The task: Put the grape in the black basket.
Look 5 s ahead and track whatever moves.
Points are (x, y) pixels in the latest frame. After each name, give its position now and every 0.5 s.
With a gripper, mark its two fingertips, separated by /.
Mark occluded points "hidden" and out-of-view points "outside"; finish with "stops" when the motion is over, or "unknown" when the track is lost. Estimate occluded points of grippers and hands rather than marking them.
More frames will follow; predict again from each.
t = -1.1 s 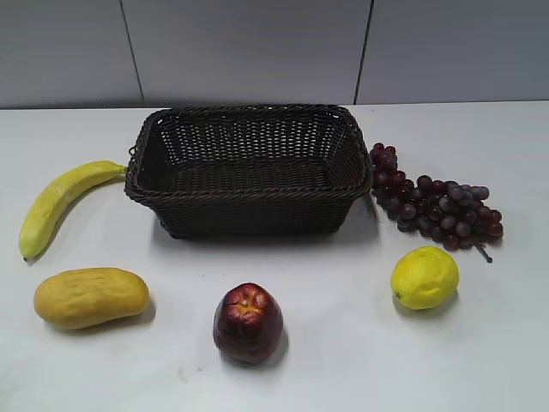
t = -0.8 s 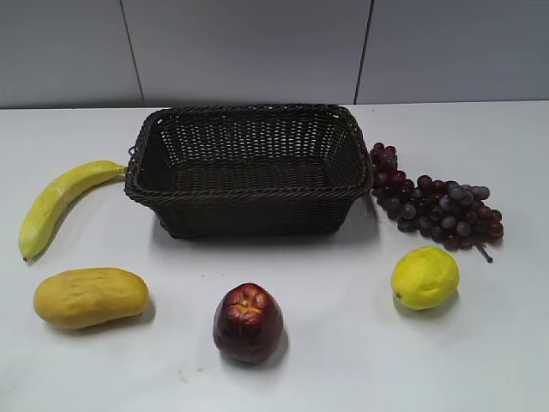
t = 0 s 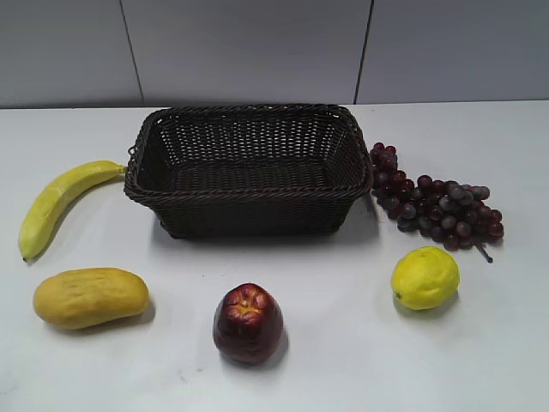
bunch of purple grapes: (436, 203) (436, 203) (436, 203) (437, 204) (439, 205) (441, 204) (429, 182) (378, 118) (327, 53) (299, 126) (277, 160)
robot's right gripper: outside outside (463, 135)/(515, 131) (414, 185)/(456, 173) (404, 215)/(440, 199) (414, 209)/(426, 204) (430, 149)/(441, 144) outside outside (287, 98)/(295, 95) (268, 123)/(304, 112)

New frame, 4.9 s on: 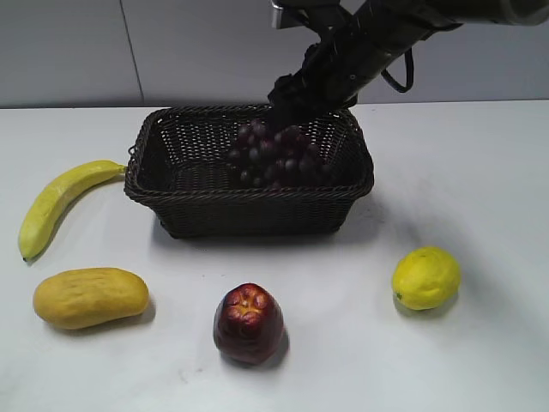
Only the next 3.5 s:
robot's right gripper: (273, 128)/(301, 119) (297, 54)/(339, 46) (540, 12)/outside outside stops

